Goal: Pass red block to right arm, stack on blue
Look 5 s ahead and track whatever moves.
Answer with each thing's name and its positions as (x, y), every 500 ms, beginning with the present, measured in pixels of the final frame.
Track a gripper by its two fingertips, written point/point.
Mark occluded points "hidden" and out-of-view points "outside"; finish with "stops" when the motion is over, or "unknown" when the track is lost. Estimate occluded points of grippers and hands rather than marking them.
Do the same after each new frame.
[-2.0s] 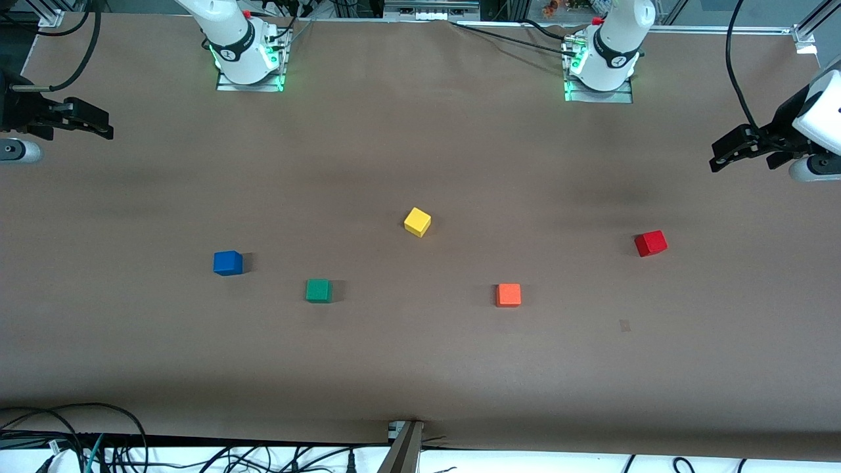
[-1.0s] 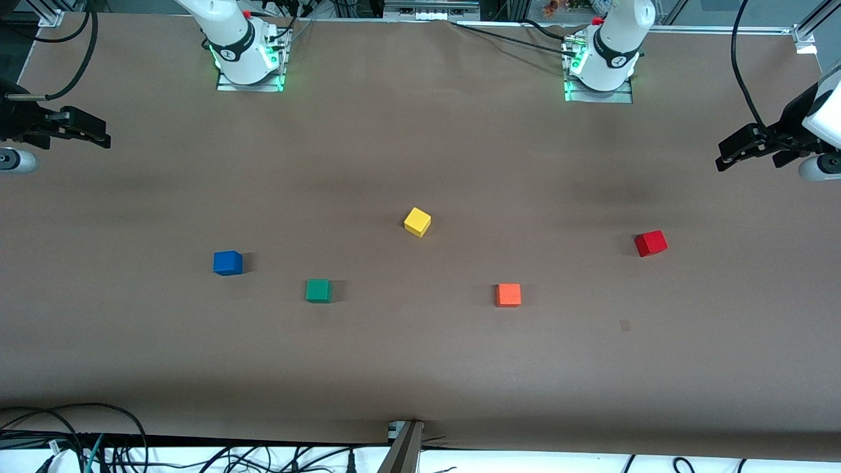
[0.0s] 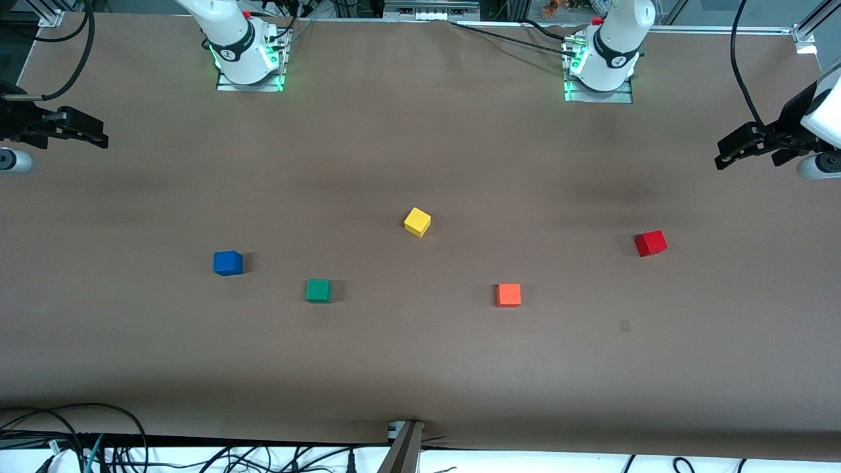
robot's left gripper: (719, 164)/(771, 161) (719, 164)/(772, 160) (719, 163)/(772, 159) (725, 162)/(779, 160) (793, 153)/outside (839, 142)/outside (815, 157)/(836, 192) (751, 179)/(757, 215) (700, 198)/(700, 232) (682, 211)/(683, 245) (665, 219)/(667, 253)

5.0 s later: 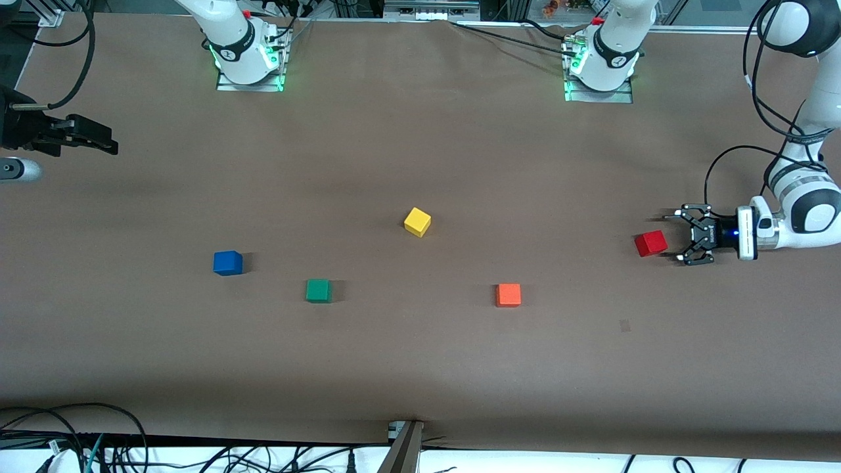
red block: (650, 243) (650, 243) (651, 243) (653, 246) (637, 257) (587, 268) (533, 283) (469, 278) (417, 261) (392, 251) (374, 252)
robot's left gripper: (664, 220)/(666, 254) (658, 225)/(662, 259) (650, 230)/(655, 264) (646, 239)/(649, 258) (632, 250)/(633, 270) (586, 257)/(586, 280) (525, 273)/(526, 300) (455, 266)/(459, 294) (405, 248)/(410, 278) (379, 236)/(386, 268) (362, 238)/(371, 269)
robot's right gripper: (62, 151)/(114, 149) (62, 151)/(114, 150) (62, 152)/(114, 150) (64, 152)/(115, 150) (69, 159)/(120, 156) (74, 163)/(124, 161) (108, 171)/(152, 166) (194, 186)/(220, 173) (249, 215)/(263, 200) (298, 227)/(301, 216) (328, 235)/(332, 225)

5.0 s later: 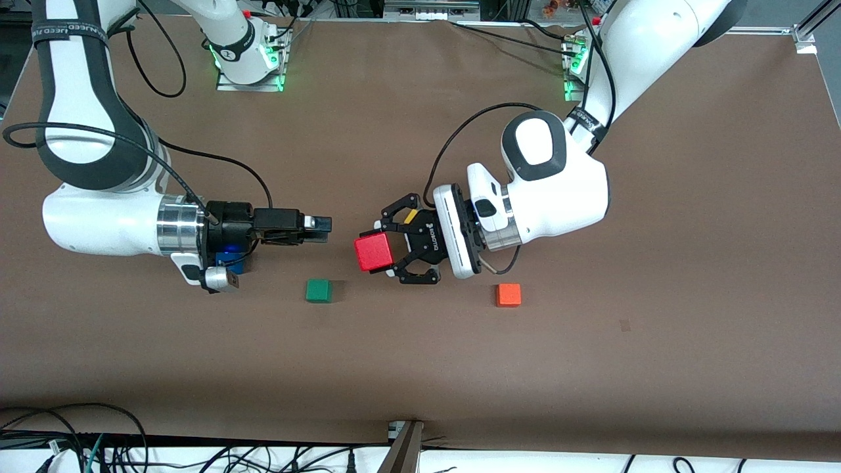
red block: (374, 252) (362, 246) (354, 243) (352, 242) (350, 242) (349, 241) (346, 244) (322, 250) (281, 256) (244, 258) (224, 259)
robot's left gripper: (362, 237)/(371, 269) (361, 239)/(370, 270) (340, 227)/(349, 258) (340, 228)/(349, 259) (339, 228)/(348, 259) (343, 227)/(356, 270) (350, 226)/(369, 281) (417, 223)/(434, 284) (522, 209)/(535, 267) (630, 190)/(644, 239) (692, 173)/(727, 207)
robot's right gripper: (327, 235)/(332, 224) (334, 254)/(339, 247) (351, 253)/(358, 248) (353, 247)/(359, 243) (355, 246)/(359, 245) (354, 247)/(358, 245) (351, 250)/(355, 248) (322, 259)/(334, 255) (272, 261)/(294, 255) (231, 261)/(255, 256) (211, 265)/(234, 259)

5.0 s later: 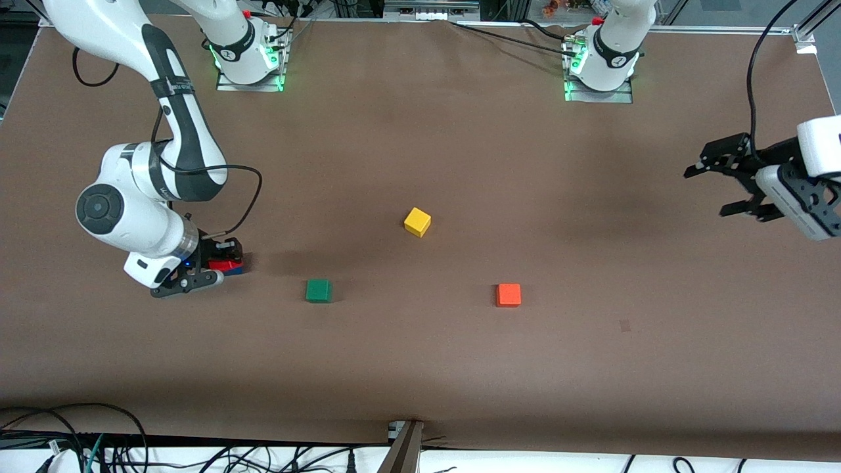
robot's left gripper: (688, 174)/(722, 209) (733, 161)/(785, 183) (727, 150)/(782, 158) (726, 151)/(780, 158) (718, 153)/(774, 160) (726, 154)/(783, 159) (724, 173)/(778, 173) (720, 184)/(773, 178) (740, 195)/(793, 190) (740, 198)/(793, 194) (741, 201)/(794, 197)

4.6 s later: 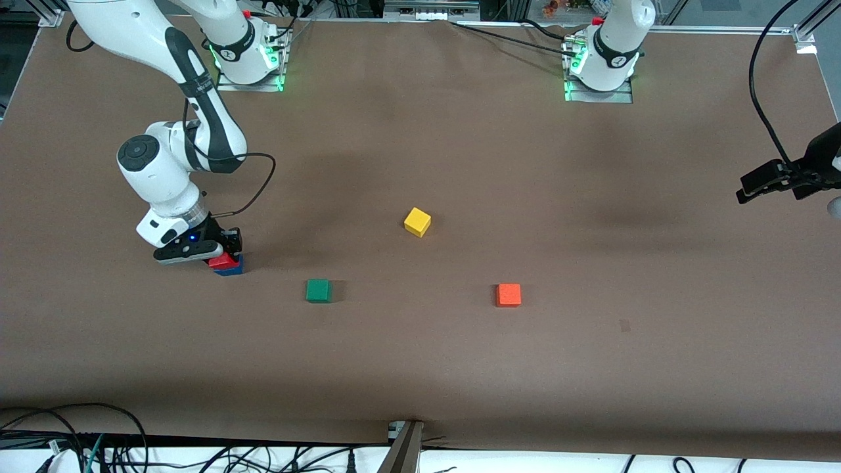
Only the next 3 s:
robot's right gripper: (212, 264)/(234, 260) (205, 263)/(228, 260) (203, 263)/(230, 259) (183, 266)/(221, 262) (124, 230)/(168, 225) (76, 189)/(126, 186) (27, 150)/(87, 144)

